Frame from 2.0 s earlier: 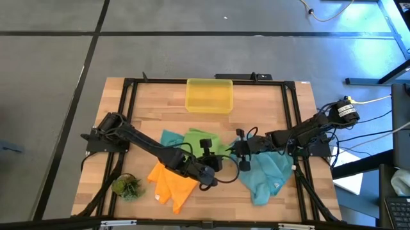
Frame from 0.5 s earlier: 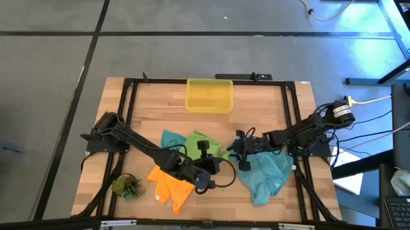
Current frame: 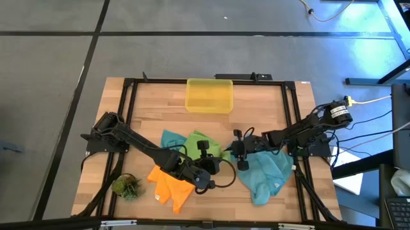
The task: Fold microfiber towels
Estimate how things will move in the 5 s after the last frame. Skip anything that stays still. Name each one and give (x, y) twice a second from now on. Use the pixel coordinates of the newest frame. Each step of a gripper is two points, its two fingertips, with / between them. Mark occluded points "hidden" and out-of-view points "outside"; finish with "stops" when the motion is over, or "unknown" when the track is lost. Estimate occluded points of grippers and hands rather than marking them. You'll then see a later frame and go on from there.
green microfiber towel: (205, 148) (211, 143) (219, 134) (221, 127) (219, 122) (216, 117) (213, 129) (210, 144) (209, 151) (208, 155) (208, 159)
robot's left gripper: (222, 159)/(222, 159) (217, 152)/(217, 152) (215, 135)/(215, 135) (220, 118)/(220, 118) (210, 116)/(210, 116) (202, 111)/(202, 111) (201, 116)/(201, 116) (197, 160)/(197, 160) (196, 179)/(196, 179) (195, 184)/(195, 184) (194, 184)/(194, 184)
robot's right gripper: (224, 153)/(224, 152) (228, 144)/(228, 144) (238, 124)/(238, 124) (245, 108)/(245, 108) (245, 108)/(245, 108) (240, 106)/(240, 106) (239, 110)/(239, 110) (235, 148)/(235, 148) (234, 170)/(234, 170) (232, 170)/(231, 166) (215, 162)/(213, 156)

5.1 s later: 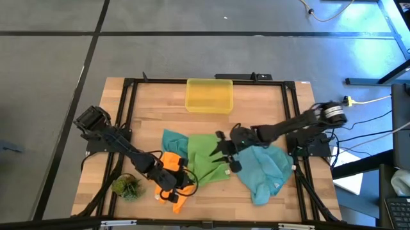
robot's left gripper: (194, 184)/(194, 184) (194, 184)/(194, 184) (194, 184)/(194, 184) (194, 184)/(194, 184) (194, 184)/(194, 184) (192, 186)/(192, 186) (191, 186)/(191, 186) (191, 186)/(191, 186) (191, 185)/(190, 189) (197, 187)/(195, 193) (211, 164)/(210, 174)
robot's right gripper: (212, 163)/(210, 157) (199, 161)/(196, 156) (198, 159)/(195, 151) (198, 158)/(195, 154) (201, 158)/(201, 158) (217, 167)/(217, 167) (233, 190)/(233, 190) (233, 198)/(233, 198) (222, 173)/(222, 173) (220, 165)/(220, 165) (217, 165)/(217, 165)

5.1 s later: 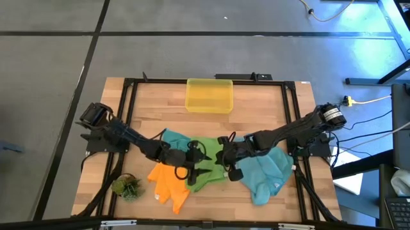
robot's left gripper: (212, 160)/(212, 171) (210, 156)/(211, 166) (211, 157)/(211, 165) (212, 157)/(212, 158) (212, 157)/(212, 157) stops
robot's right gripper: (216, 164)/(216, 164) (213, 161)/(213, 161) (211, 160)/(211, 160) (211, 160)/(211, 159) (223, 168)/(222, 163) (230, 175)/(229, 170) (229, 165)/(229, 160) (227, 170)/(226, 165) stops

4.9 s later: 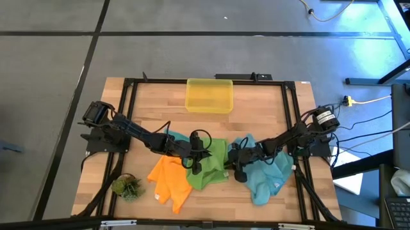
green microfiber towel: (208, 163) (208, 163) (209, 166) (210, 170) stops
robot's left gripper: (212, 155)/(212, 155) (213, 155)/(213, 155) (212, 155)/(212, 155) (212, 156)/(212, 156) (212, 160)/(212, 160) (213, 161)/(213, 161) (214, 163)/(214, 163) (214, 164)/(214, 164) (215, 165)/(215, 167) (206, 172)/(205, 179) (194, 192)/(193, 198)
robot's right gripper: (225, 169)/(224, 166) (223, 169)/(223, 169) (226, 188)/(226, 188) (234, 202)/(234, 201) (235, 203)/(231, 195) (217, 164)/(217, 157) (213, 164)/(212, 157) (213, 164)/(212, 160) stops

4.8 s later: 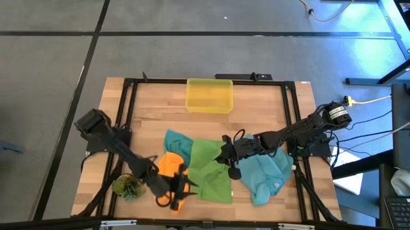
robot's left gripper: (198, 188)/(197, 194) (193, 187)/(191, 192) (196, 185)/(194, 190) (196, 182)/(194, 187) (194, 179)/(192, 184) (194, 180)/(193, 181) (197, 186)/(197, 186) (195, 191)/(195, 191) (193, 191)/(193, 191) (196, 193)/(195, 197) (196, 195)/(195, 200)
robot's right gripper: (213, 163)/(213, 162) (214, 163)/(214, 163) (214, 163)/(214, 163) (214, 163)/(214, 163) (214, 163)/(214, 163) (214, 163)/(214, 163) (215, 165)/(215, 164) (220, 172)/(220, 172) (229, 185)/(229, 185) (225, 179)/(225, 179) (232, 192)/(232, 191)

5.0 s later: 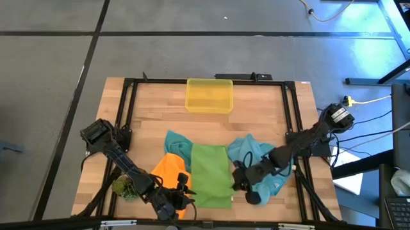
green microfiber towel: (211, 176) (213, 177) (213, 178) (213, 178) (213, 178) (214, 178) (214, 178) (216, 176) (218, 172) (220, 168) (222, 165)
robot's left gripper: (196, 195)/(195, 200) (196, 194)/(195, 199) (200, 185)/(199, 191) (195, 203)/(192, 208) (198, 203)/(195, 207) (198, 201)/(195, 205) (197, 202)/(197, 203) (201, 200)/(201, 200) (202, 197)/(202, 197) (213, 167)/(213, 167) (213, 150)/(213, 150)
robot's right gripper: (232, 192)/(232, 191) (231, 194)/(231, 193) (238, 208)/(233, 198) (230, 198)/(227, 187) (230, 196)/(227, 186) (230, 196)/(227, 186) (229, 196)/(226, 186) (229, 197)/(225, 187) (231, 198)/(228, 188) (233, 184)/(230, 174) (241, 167)/(241, 156)

